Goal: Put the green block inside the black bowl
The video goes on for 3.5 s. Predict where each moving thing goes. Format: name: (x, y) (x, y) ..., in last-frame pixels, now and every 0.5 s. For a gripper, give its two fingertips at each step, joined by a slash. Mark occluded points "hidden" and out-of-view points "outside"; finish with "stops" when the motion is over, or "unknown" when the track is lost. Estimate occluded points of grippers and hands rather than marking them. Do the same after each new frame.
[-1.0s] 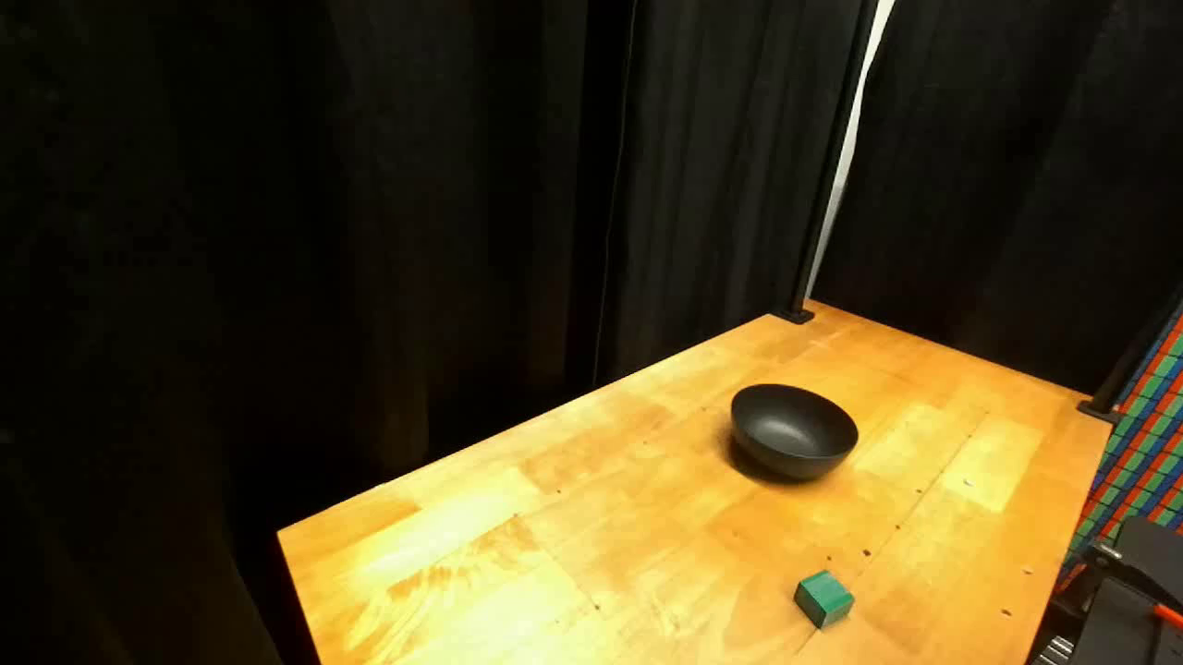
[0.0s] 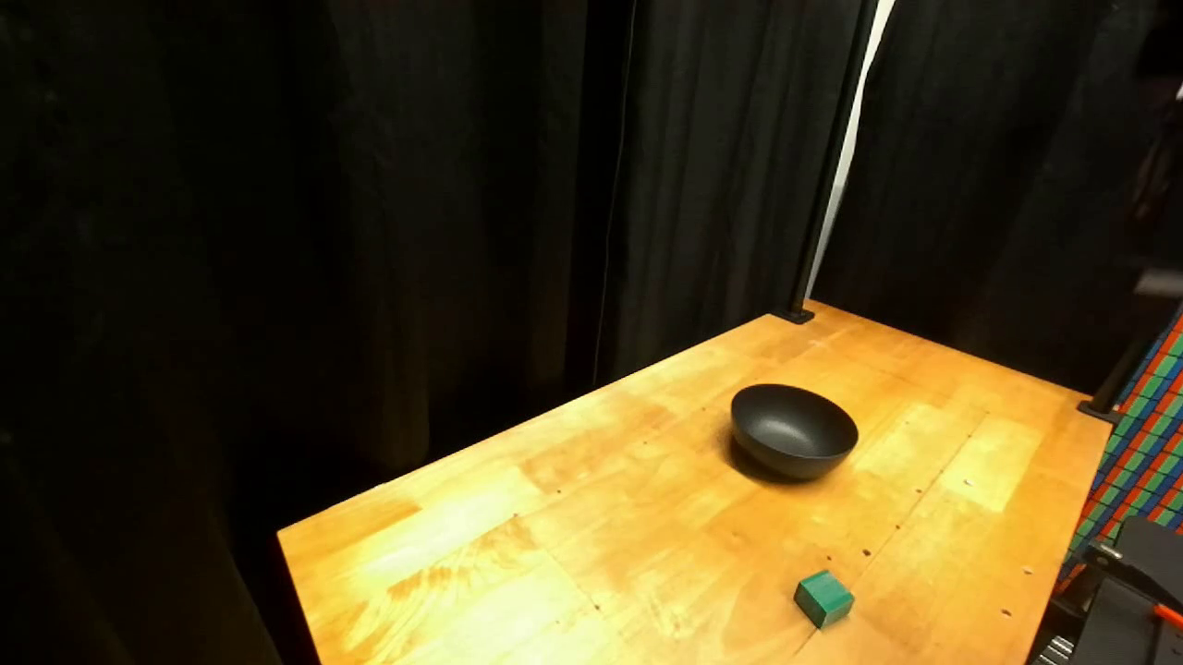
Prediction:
green block: (823, 598) (823, 598) (823, 598) (823, 598) (823, 598) (818, 572) (812, 427) (802, 443)
robot gripper: outside outside (885, 647)/(952, 560) (824, 628)/(887, 552) (799, 628)/(852, 571) (804, 587)/(833, 562) (795, 431)/(830, 408) (786, 386)/(841, 351)

